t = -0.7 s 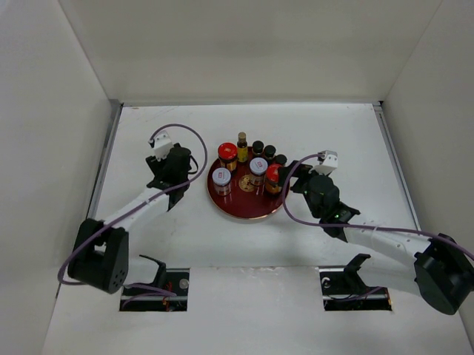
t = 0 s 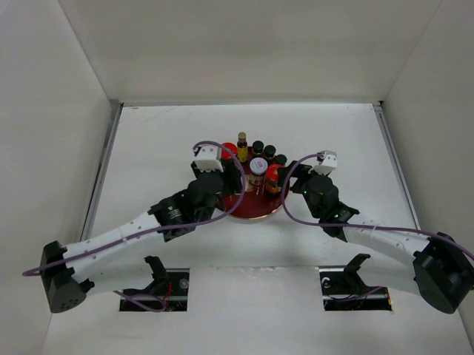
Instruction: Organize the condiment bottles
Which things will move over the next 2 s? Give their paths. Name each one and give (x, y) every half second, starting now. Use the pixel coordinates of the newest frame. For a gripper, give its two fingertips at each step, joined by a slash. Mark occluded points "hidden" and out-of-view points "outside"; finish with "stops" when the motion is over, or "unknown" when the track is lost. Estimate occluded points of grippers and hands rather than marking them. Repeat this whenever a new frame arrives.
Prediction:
robot's left gripper: (220, 171)/(236, 171) (239, 187)/(254, 188) (238, 188)/(262, 191) (219, 163)/(248, 164) (162, 178)/(183, 163)
robot's right gripper: (279, 168)/(301, 171) (283, 166)/(305, 170) (285, 164)/(307, 170) (290, 164)/(312, 171) (300, 164)/(321, 174)

